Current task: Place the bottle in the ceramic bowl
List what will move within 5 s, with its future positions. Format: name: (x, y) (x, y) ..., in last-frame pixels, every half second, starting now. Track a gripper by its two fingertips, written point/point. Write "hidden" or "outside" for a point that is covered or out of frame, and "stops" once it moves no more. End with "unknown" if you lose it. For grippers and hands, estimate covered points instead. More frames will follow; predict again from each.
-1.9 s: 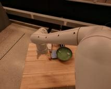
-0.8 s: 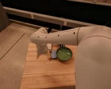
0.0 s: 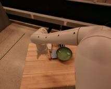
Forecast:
small white bottle: (49, 48) (49, 48) (49, 48) (49, 48) (49, 48) (49, 48) (49, 48) (50, 48) (51, 48) (51, 48) (49, 45)
robot's right gripper: (38, 59)/(49, 58) (38, 59)/(49, 57) (42, 47)/(52, 47) (44, 47)/(54, 46) (52, 47)/(60, 46) (47, 47)/(55, 46) (49, 48)/(57, 47) (47, 48)/(55, 47) (47, 49)/(54, 49) (49, 49)/(51, 49) (48, 47)/(49, 47)

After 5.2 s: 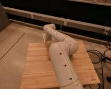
small white bottle: (48, 43) (45, 36) (50, 35) (58, 41) (62, 45) (63, 45) (63, 45) (64, 45) (69, 48) (68, 51) (64, 52)
robot's right gripper: (47, 44)/(47, 44) (45, 38)/(46, 38) (49, 34)/(50, 34) (59, 40)/(59, 40) (64, 45)/(64, 45) (64, 45)/(64, 45) (63, 45)/(64, 45) (64, 45)/(65, 45) (68, 47)/(69, 48) (68, 51)/(69, 51) (65, 53)/(65, 54)

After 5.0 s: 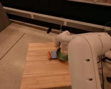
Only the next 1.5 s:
robot's right gripper: (65, 53)/(65, 54) (62, 54)/(67, 54) (59, 53)/(70, 54) (59, 53)/(70, 54)

